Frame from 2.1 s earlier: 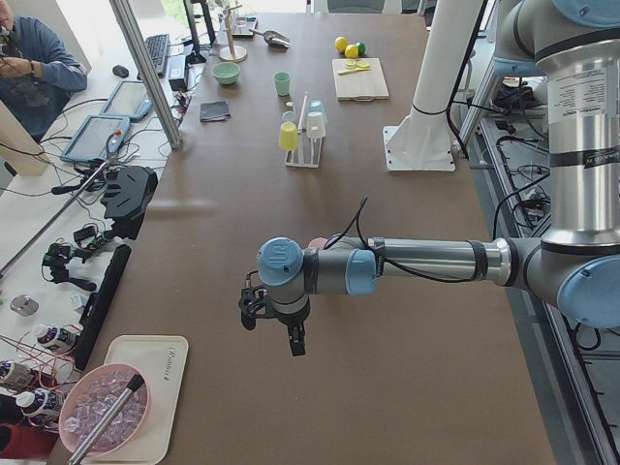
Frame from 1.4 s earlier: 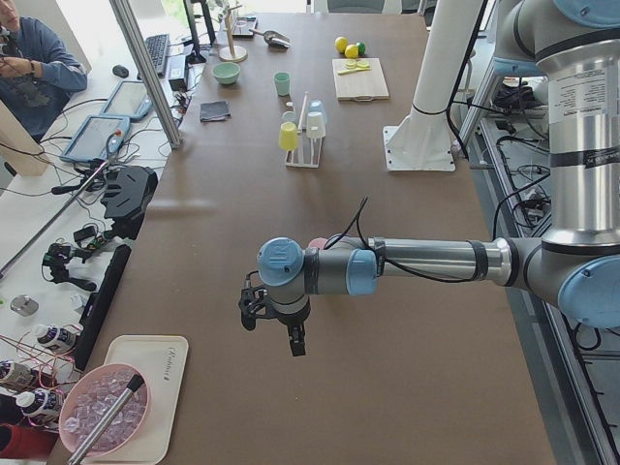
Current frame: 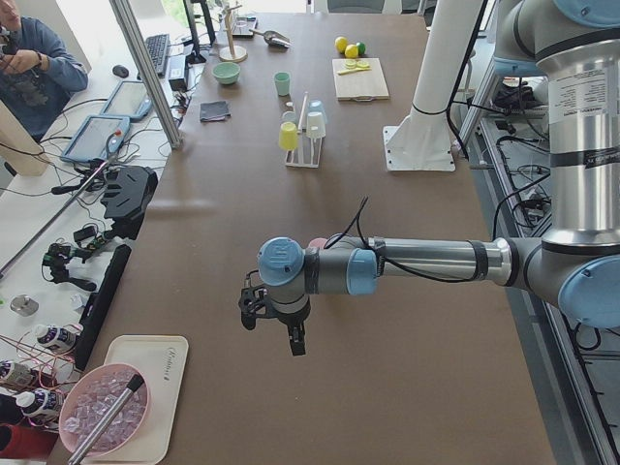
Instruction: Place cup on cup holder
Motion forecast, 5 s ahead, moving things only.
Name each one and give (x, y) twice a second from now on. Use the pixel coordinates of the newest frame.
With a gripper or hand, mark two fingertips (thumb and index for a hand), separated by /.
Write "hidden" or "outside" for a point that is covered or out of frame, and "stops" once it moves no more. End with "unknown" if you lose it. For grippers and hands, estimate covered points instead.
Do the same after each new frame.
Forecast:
human hand on the left: (4, 58)/(10, 57) (3, 50)/(9, 51) (2, 42)/(8, 45) outside outside outside outside (3, 58)/(10, 63) stops
human hand on the right: (9, 55)/(2, 60) (12, 45)/(7, 44) (15, 36)/(11, 28) (15, 33)/(12, 24) (13, 36)/(9, 30) (8, 44)/(4, 43) (2, 51)/(0, 56) stops
robot's left gripper: (299, 347)/(296, 312) (298, 346)/(296, 312) (288, 337)/(287, 302) (278, 326)/(279, 292) (261, 313)/(265, 281) (236, 276)/(245, 251) (249, 267)/(258, 244) (267, 260)/(276, 240) (274, 254)/(283, 236) (276, 257)/(286, 237) (281, 259)/(290, 238)
robot's right gripper: (311, 7)/outside (309, 5)/outside (306, 14)/(307, 6) (296, 25)/(298, 17) (291, 44)/(291, 34) (277, 58)/(275, 47) (259, 64)/(254, 53) (258, 70)/(250, 60) (267, 85)/(258, 76) (274, 91)/(266, 82) (278, 91)/(269, 83)

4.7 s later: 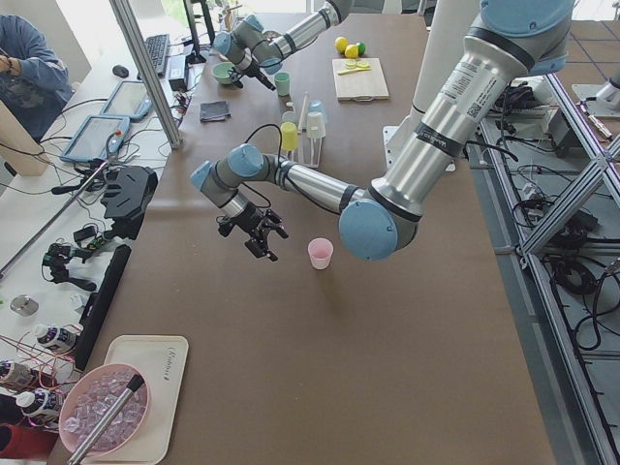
green cup: (282, 83) (282, 83) (282, 83) (282, 83) (282, 83) (282, 83) (280, 82) (271, 76) (262, 71) (253, 66) (248, 64)
robot's left gripper: (277, 259)/(287, 238) (283, 258)/(292, 236) (296, 249)/(306, 228) (303, 249)/(315, 229) (301, 249)/(317, 232) (302, 254)/(319, 237) (308, 260)/(324, 241) (312, 265)/(327, 246) (313, 267)/(328, 247) (316, 267)/(330, 249) (320, 268)/(331, 252)
robot's right gripper: (275, 91)/(267, 82) (279, 92)/(270, 83) (283, 93)/(273, 85) (287, 94)/(276, 86) (291, 95)/(280, 87) (292, 93)/(281, 86) (288, 87)/(280, 82) (278, 78)/(270, 74) (263, 79)/(255, 73) (258, 77)/(250, 70) (244, 78)/(238, 71)

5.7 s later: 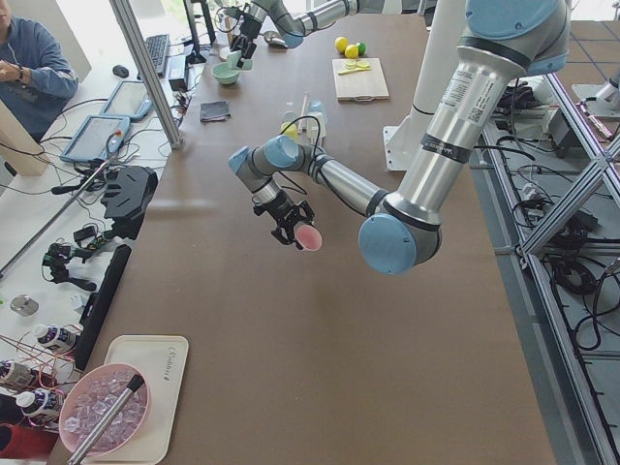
pink cup: (307, 236) (295, 206) (298, 170) (303, 132) (303, 119) (303, 107) (305, 106) (306, 107) (308, 109) stops
green cup: (239, 61) (250, 69) (263, 73) (276, 77) (278, 87) (280, 97) (283, 102) (286, 105) stops
robot's left gripper: (305, 250)/(317, 235) (286, 225)/(301, 214) (305, 182)/(320, 171) (301, 151)/(319, 143) (292, 126)/(308, 119) (299, 116)/(313, 107) (299, 117)/(312, 109) (304, 117)/(318, 109) (302, 120)/(316, 112) stops
robot's right gripper: (238, 70)/(231, 65) (246, 74)/(238, 70) (259, 75)/(250, 74) (276, 79)/(264, 80) (272, 90)/(260, 89) (279, 102)/(267, 100) (285, 103)/(273, 102) (290, 103)/(278, 102) (295, 99)/(278, 98) (290, 93)/(272, 91) (273, 71)/(256, 68)

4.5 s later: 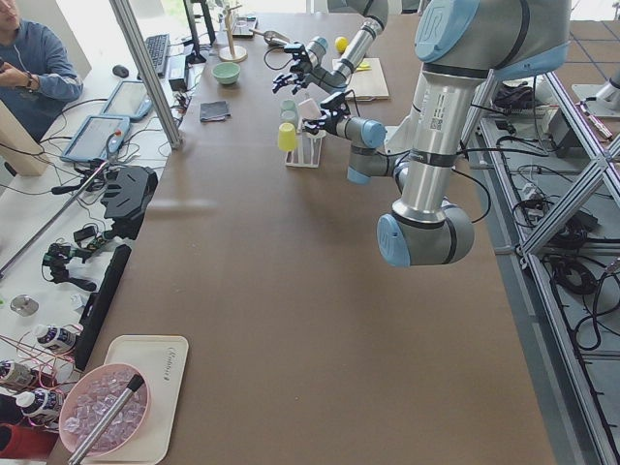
pink cup: (309, 110) (310, 113) (310, 115) (310, 117) (312, 122) (313, 132) hidden hidden hidden hidden hidden
human hand on the left: (6, 68)/(20, 77) (6, 64)/(18, 71) (5, 60)/(16, 66) (4, 57)/(14, 62) (4, 58)/(14, 63) (6, 61)/(17, 68) (7, 63)/(20, 71) stops
human hand on the right: (6, 64)/(0, 71) (5, 60)/(0, 67) (4, 56)/(0, 62) (3, 50)/(0, 56) (4, 54)/(0, 59) (4, 59)/(0, 64) (5, 62)/(0, 67) (7, 62)/(1, 67) stops
robot's left gripper: (304, 121)/(317, 113) (305, 123)/(318, 114) (306, 126)/(319, 118) (306, 127)/(318, 119) (305, 130)/(320, 120) (305, 128)/(322, 117) (307, 118)/(325, 106) (299, 138)/(315, 125) (289, 169)/(301, 153) (279, 214)/(285, 194) (279, 261)/(278, 235)
robot's right gripper: (289, 92)/(272, 91) (272, 70)/(256, 67) (268, 43)/(254, 38) (260, 46)/(251, 38) (265, 48)/(259, 39) (278, 42)/(276, 35) (290, 39)/(289, 30) (304, 30)/(302, 21) (314, 19)/(313, 12) (318, 20)/(318, 14) (317, 19)/(319, 13)

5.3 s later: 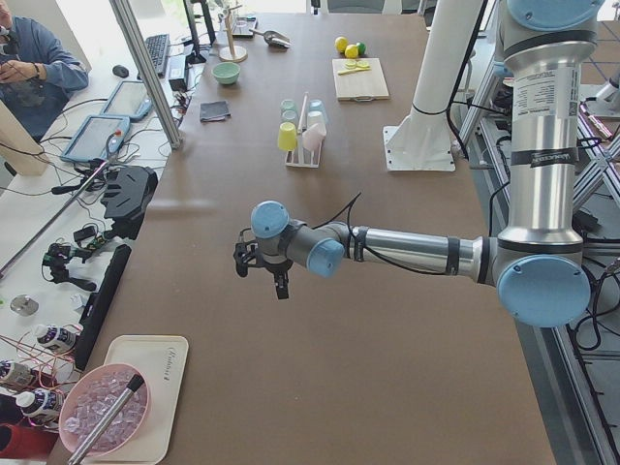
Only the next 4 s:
robot's left gripper: (285, 301)/(283, 272) (291, 331)/(288, 299) (292, 331)/(287, 297) (293, 335)/(292, 301) (293, 336)/(302, 303) stops

